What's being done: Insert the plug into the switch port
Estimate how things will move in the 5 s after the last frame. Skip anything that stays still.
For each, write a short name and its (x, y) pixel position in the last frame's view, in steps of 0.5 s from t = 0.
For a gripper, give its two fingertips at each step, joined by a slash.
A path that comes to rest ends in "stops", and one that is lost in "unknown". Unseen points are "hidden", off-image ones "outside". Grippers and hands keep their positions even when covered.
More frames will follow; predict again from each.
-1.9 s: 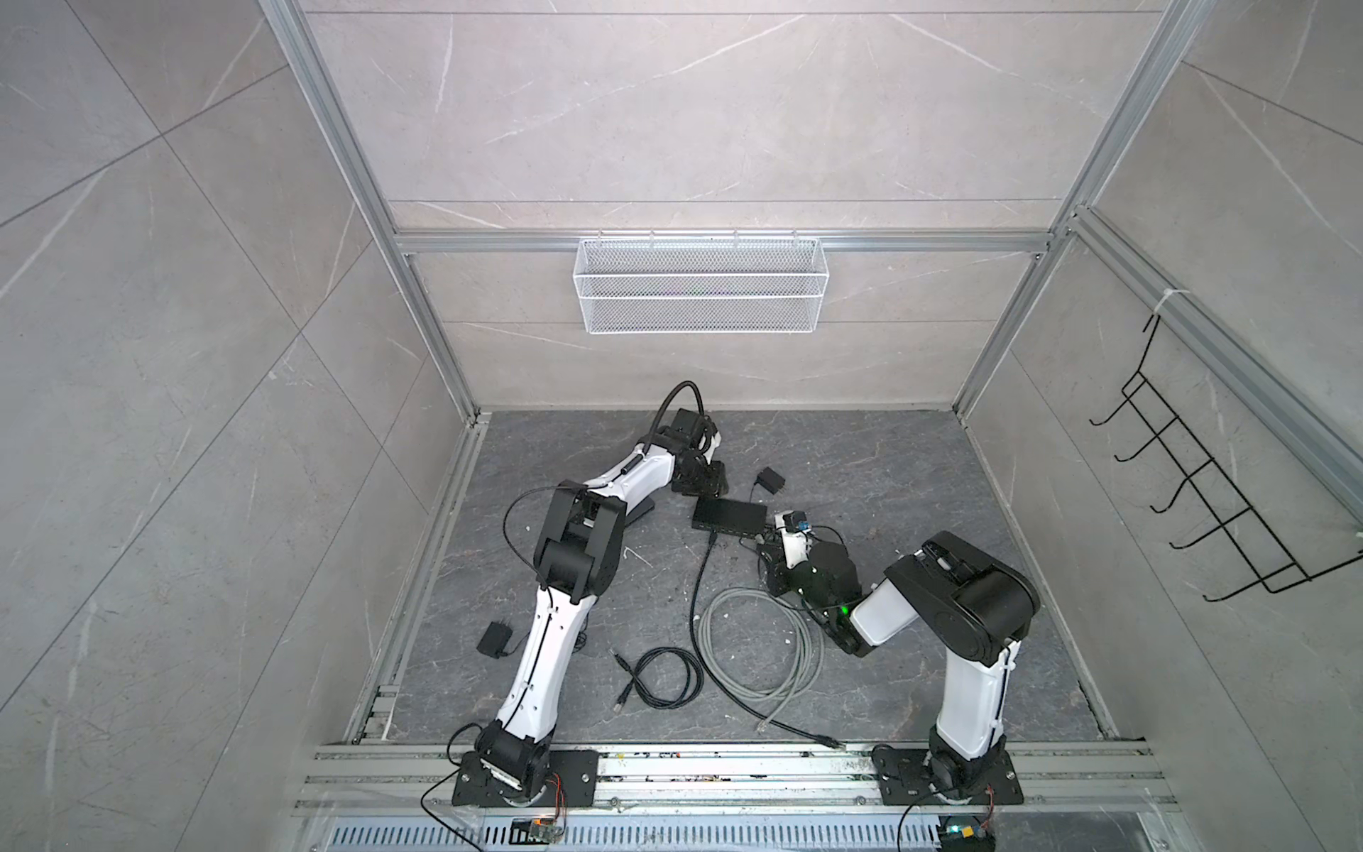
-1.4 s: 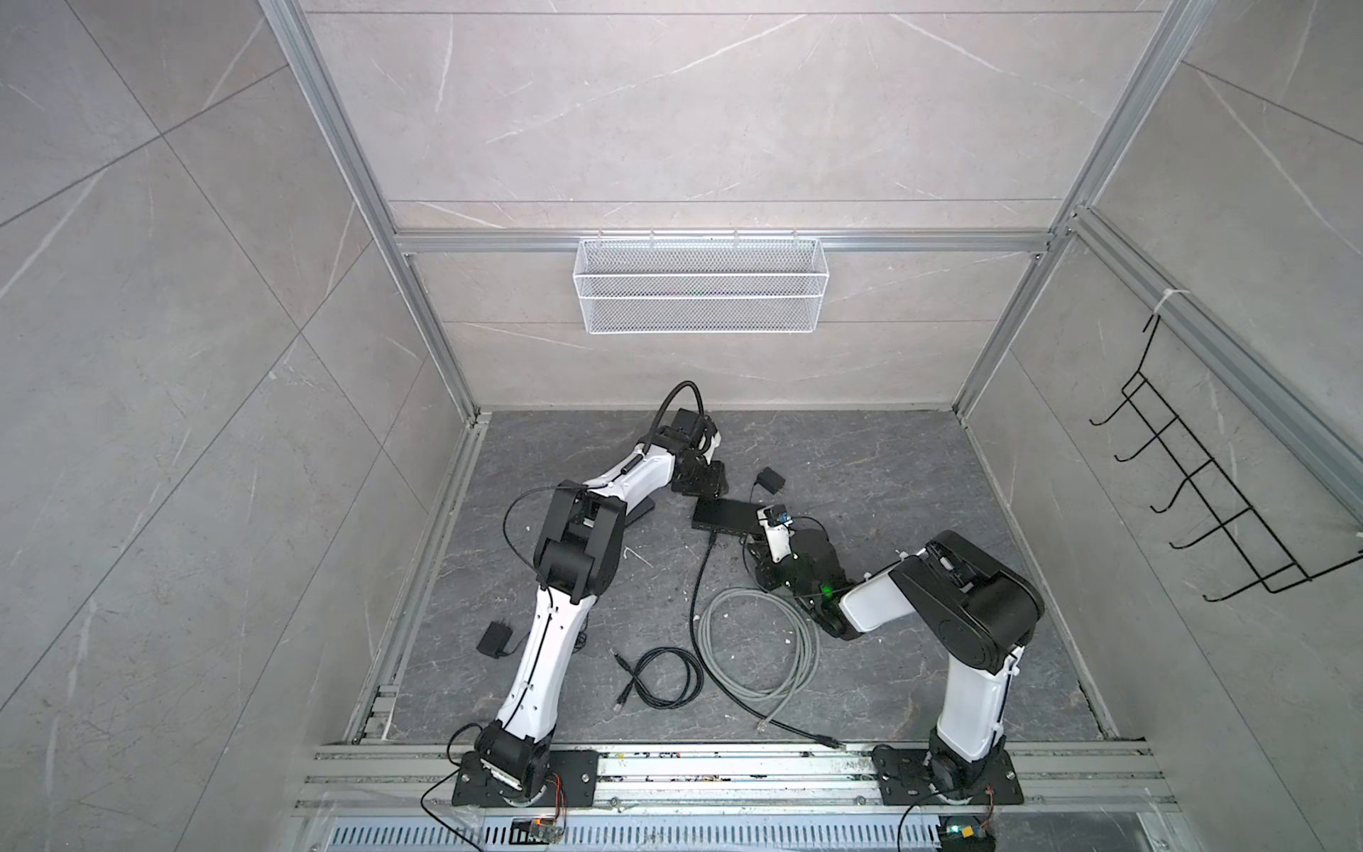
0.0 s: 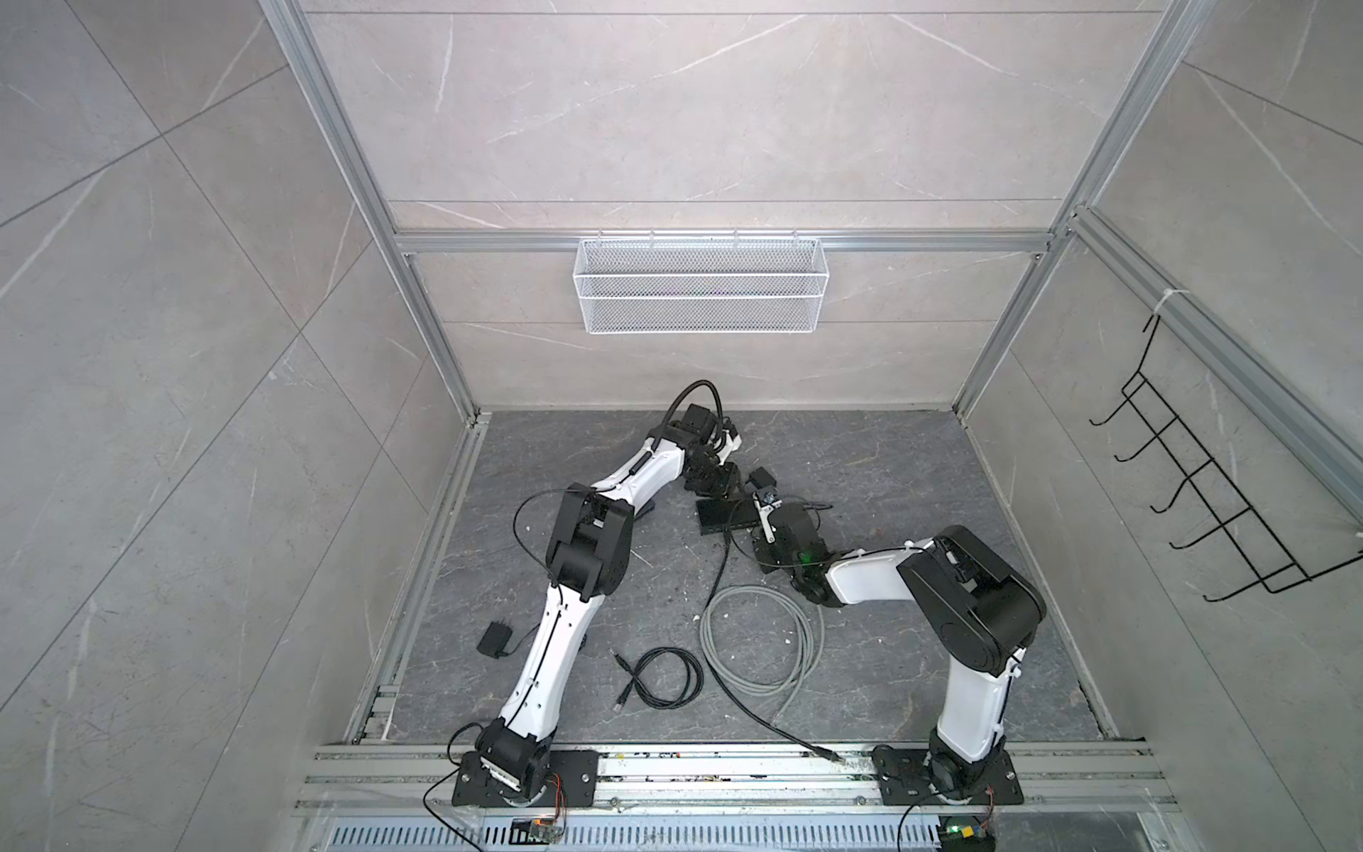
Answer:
robot's left gripper: (729, 494)/(744, 496) (729, 483)/(744, 486) (734, 482)/(748, 483) (735, 487)/(747, 487) (735, 492)/(746, 491) (737, 497)/(747, 496) (740, 503)/(750, 501) (753, 509)/(763, 507) (758, 504)/(766, 503) stops

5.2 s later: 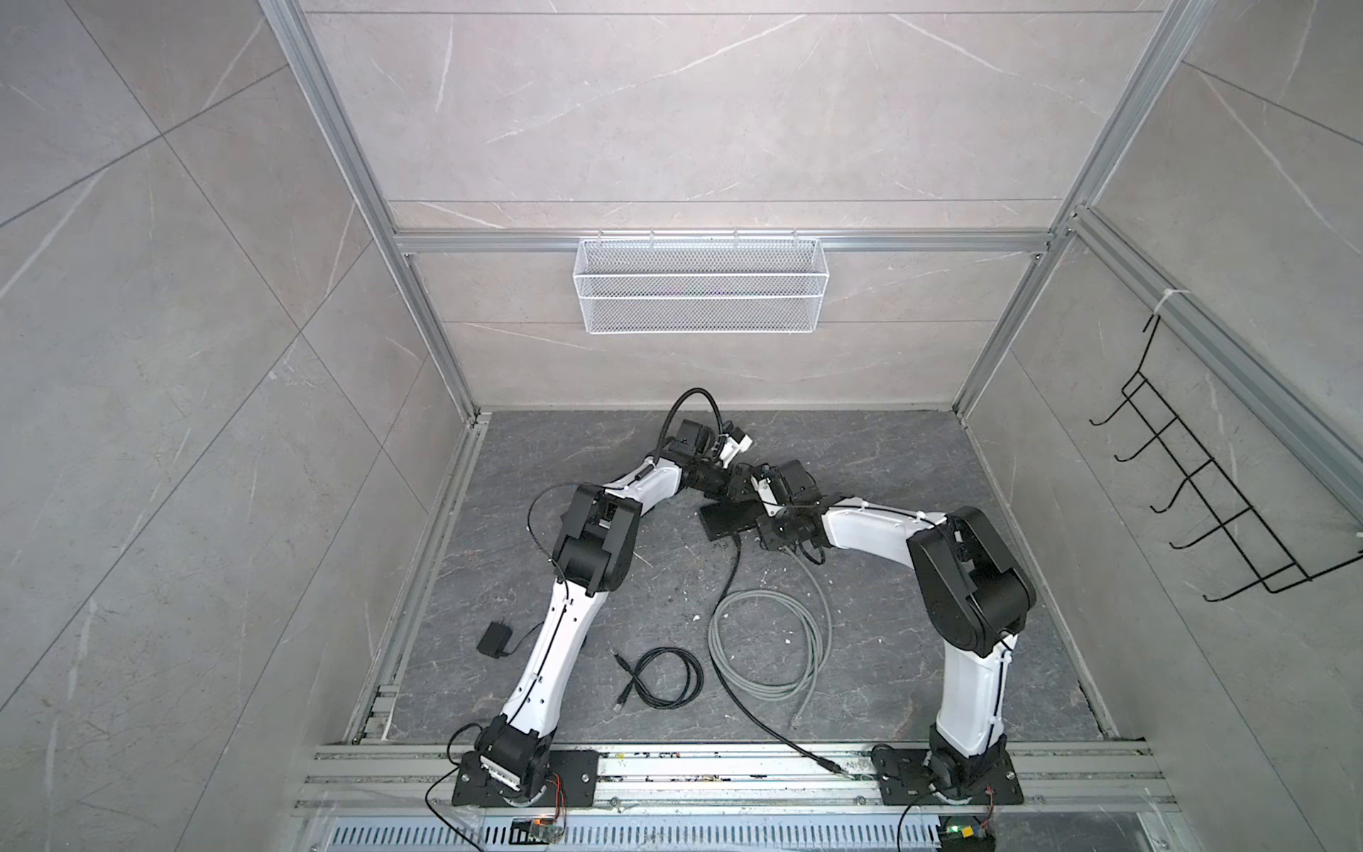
robot's right gripper: (766, 527)/(772, 524) (764, 520)/(772, 516) (774, 495)/(785, 490) (772, 502)/(782, 497) (765, 527)/(774, 522) (767, 527)/(775, 522) (767, 531)/(773, 527) (771, 532)/(775, 529) (768, 529)/(770, 527) (763, 523)/(766, 521) (763, 518)/(765, 516)

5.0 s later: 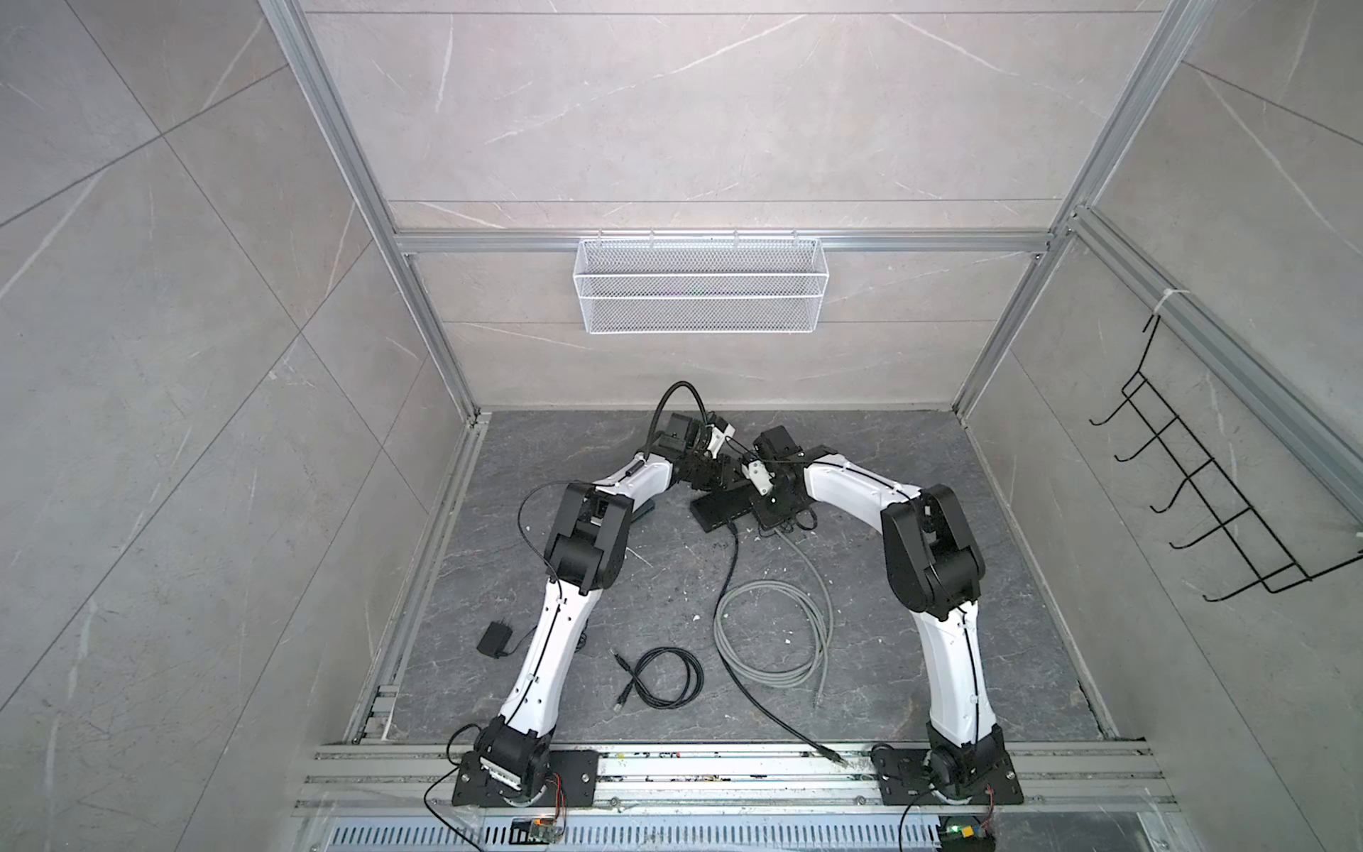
small black network switch: (724, 505) (724, 501) (721, 499) (722, 501) (726, 501) (724, 501) (724, 501) (709, 484) (709, 479) (711, 479) (708, 466)
coiled grey ethernet cable: (773, 626) (773, 624) (774, 618) (785, 611) (812, 600) (813, 604) (814, 605) (784, 581) (786, 581) (786, 578) (790, 550)
long black ethernet cable: (747, 665) (747, 660) (746, 655) (756, 654) (779, 656) (779, 660) (779, 660) (765, 624) (765, 616) (766, 616) (774, 584)
small black power adapter: (737, 466) (735, 464) (732, 462) (730, 462) (729, 461) (725, 462) (724, 462) (713, 449) (711, 447) (711, 447) (704, 438)
robot's left gripper: (745, 487)/(754, 485) (745, 482)/(753, 481) (742, 477)/(751, 476) (731, 478)/(741, 476) (729, 483)/(740, 477) (716, 476)/(728, 468) (707, 460)/(720, 453) (692, 475)/(707, 469) (692, 481)/(707, 475) (682, 480)/(698, 475) (679, 485)/(696, 480)
robot's right gripper: (763, 518)/(765, 516) (760, 512)/(763, 511) (759, 506)/(761, 505) (757, 500)/(763, 498) (774, 452)/(785, 448) (774, 537)/(788, 535) (753, 597)/(768, 595) (730, 560)/(744, 559) (753, 545)/(767, 541) (747, 666)/(758, 662) (786, 628)/(800, 624)

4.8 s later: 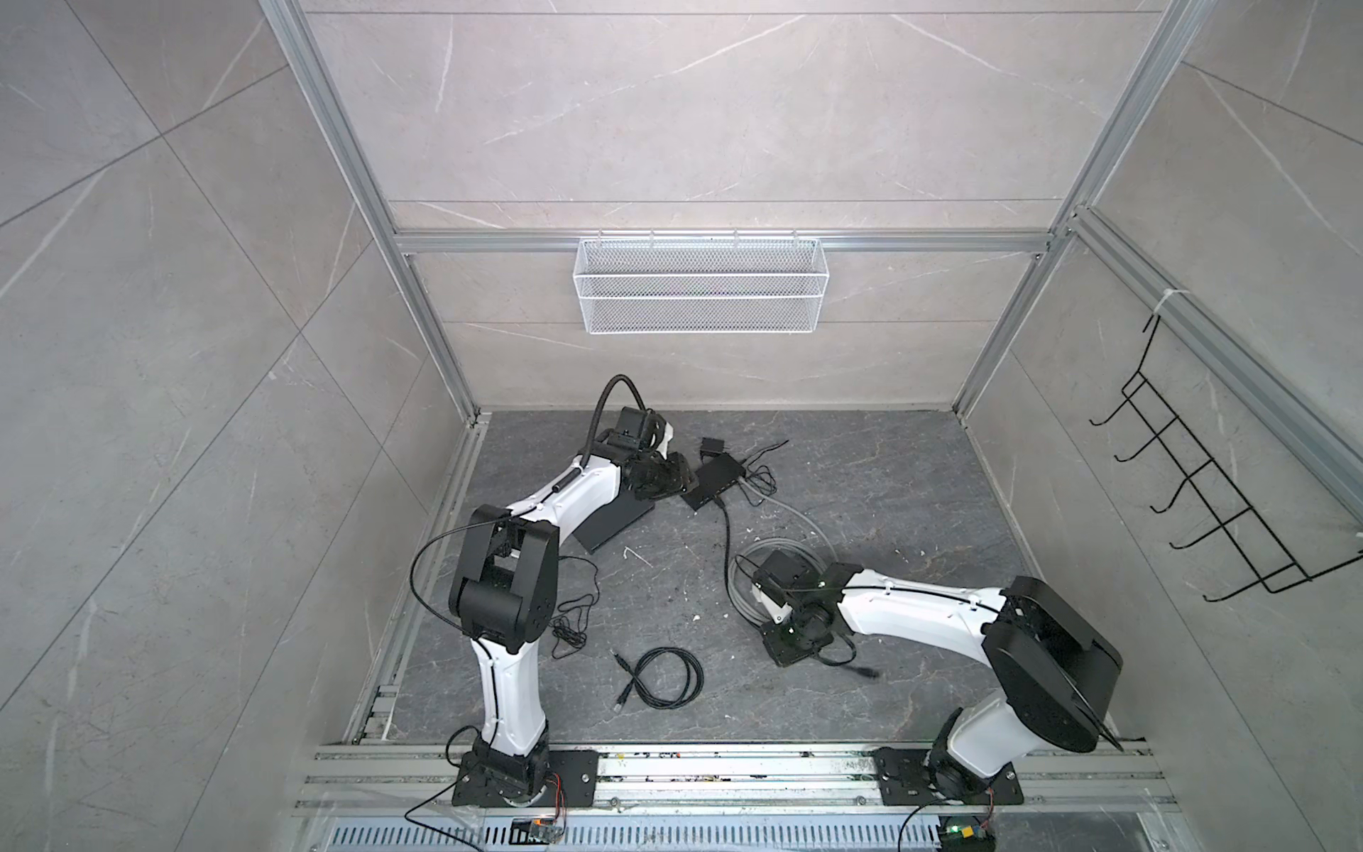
small black network switch: (711, 479) (703, 445) stops
coiled grey ethernet cable: (786, 575) (797, 511) stops
long black ethernet cable: (767, 609) (786, 545) stops
flat dark grey network switch: (611, 515) (611, 515) (611, 515) (610, 513) (609, 511) (609, 511) (609, 511) (610, 516) (638, 530) (668, 538) (679, 539)
small black power adapter: (711, 447) (692, 424) stops
robot's left gripper: (680, 487)/(696, 482) (678, 480)/(695, 475) (661, 483)/(680, 479) (575, 499)/(614, 485) (542, 566)/(577, 545) (537, 560)/(564, 539) (549, 498)/(580, 483) (579, 504)/(607, 492) (609, 532)/(635, 516) (646, 537)/(674, 526) (639, 522)/(667, 511)
robot's right gripper: (774, 656)/(786, 651) (802, 566)/(816, 566) (823, 528)/(838, 527) (805, 472)/(849, 466) (762, 492)/(791, 480) (727, 520)/(752, 509) (710, 534)/(736, 525) (709, 541)/(736, 534) (715, 551)/(743, 545) (714, 552)/(742, 547) (696, 551)/(723, 546)

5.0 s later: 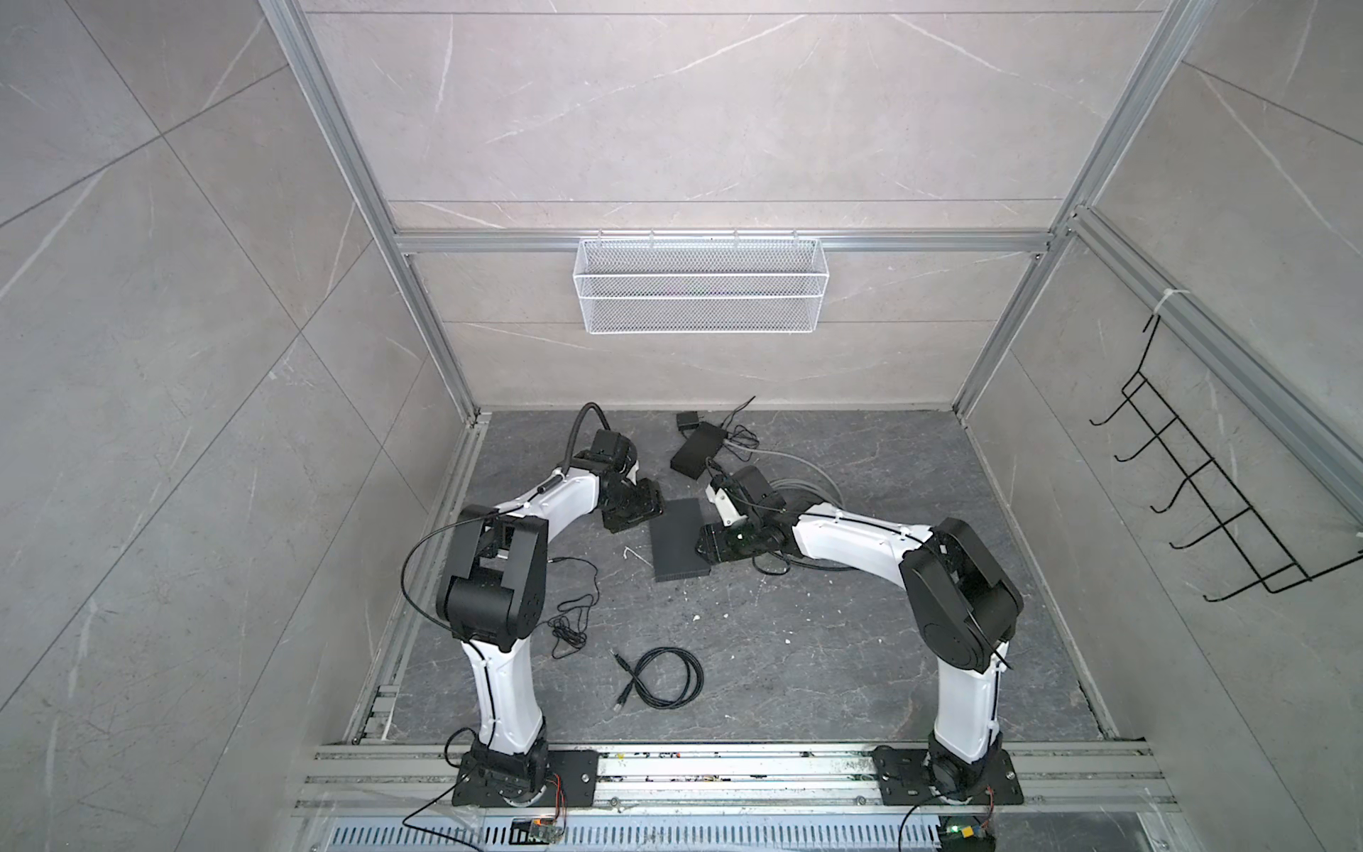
thin black power cord with plug: (569, 618) (569, 618) (569, 618) (569, 618) (569, 617) (571, 616) (571, 616) (569, 618) (574, 610) (590, 585) (596, 584)
robot's left gripper: (639, 522)/(667, 511) (644, 498)/(669, 488) (617, 510)/(645, 501) (543, 572)/(568, 555) (548, 574)/(564, 558) (547, 570)/(558, 551) (551, 566)/(562, 548) (554, 564)/(558, 558) (579, 525)/(581, 523) (652, 486)/(654, 485) (686, 499)/(687, 499)
robot's right gripper: (696, 551)/(723, 546) (696, 570)/(722, 565) (701, 583)/(728, 578) (702, 577)/(728, 571) (695, 574)/(721, 568) (694, 577)/(718, 572) (696, 580)/(720, 574) (698, 574)/(722, 568) (692, 564)/(717, 557) (687, 515)/(706, 519) (691, 486)/(706, 498)

